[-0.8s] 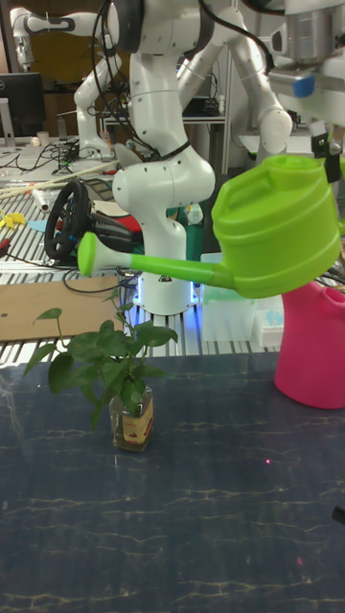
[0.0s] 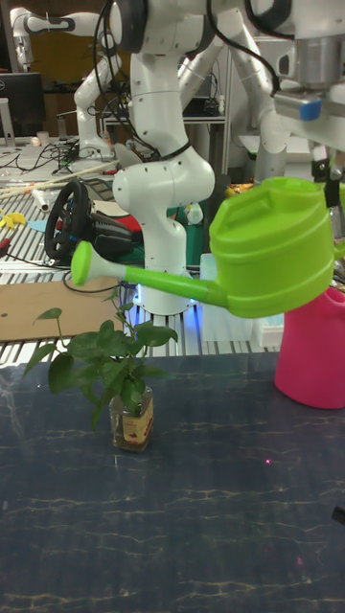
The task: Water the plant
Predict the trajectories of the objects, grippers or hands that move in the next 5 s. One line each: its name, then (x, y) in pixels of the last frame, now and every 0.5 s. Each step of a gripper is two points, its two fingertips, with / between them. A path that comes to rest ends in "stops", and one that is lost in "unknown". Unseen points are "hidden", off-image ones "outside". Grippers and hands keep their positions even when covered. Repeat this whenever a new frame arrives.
green watering can: (254, 252) (255, 264) (257, 275) (254, 305) (249, 339) (245, 373) (241, 380) (239, 384) (238, 384) (241, 392) (245, 401)
robot gripper: (320, 194)/(333, 206) (322, 202)/(335, 213) (323, 211)/(338, 220) (316, 233)/(332, 242) (307, 258)/(326, 267) (299, 283)/(319, 292) (294, 290)/(314, 300) (293, 293)/(312, 303) (292, 294)/(312, 303) (291, 300)/(311, 309) (290, 307)/(310, 316)

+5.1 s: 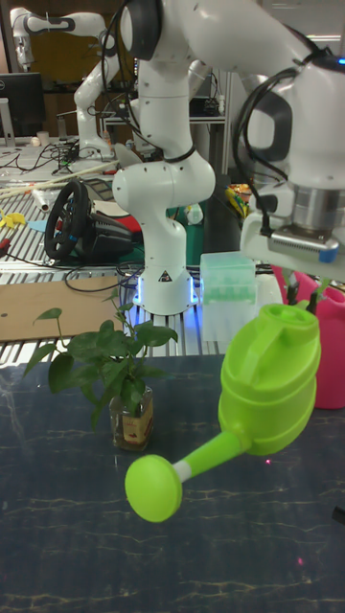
green watering can: (245, 402) (248, 428) (251, 453) (252, 462) (253, 467) (254, 472) (255, 477) (257, 482) (258, 488) stops
robot gripper: (290, 309)/(310, 318) (288, 333)/(307, 341) (286, 357)/(304, 365) (282, 365)/(305, 374) (278, 369)/(308, 380) (273, 374)/(310, 385) (269, 378)/(313, 391) (265, 383)/(315, 396) (260, 387)/(318, 402) (254, 370)/(312, 383) (247, 349)/(306, 360)

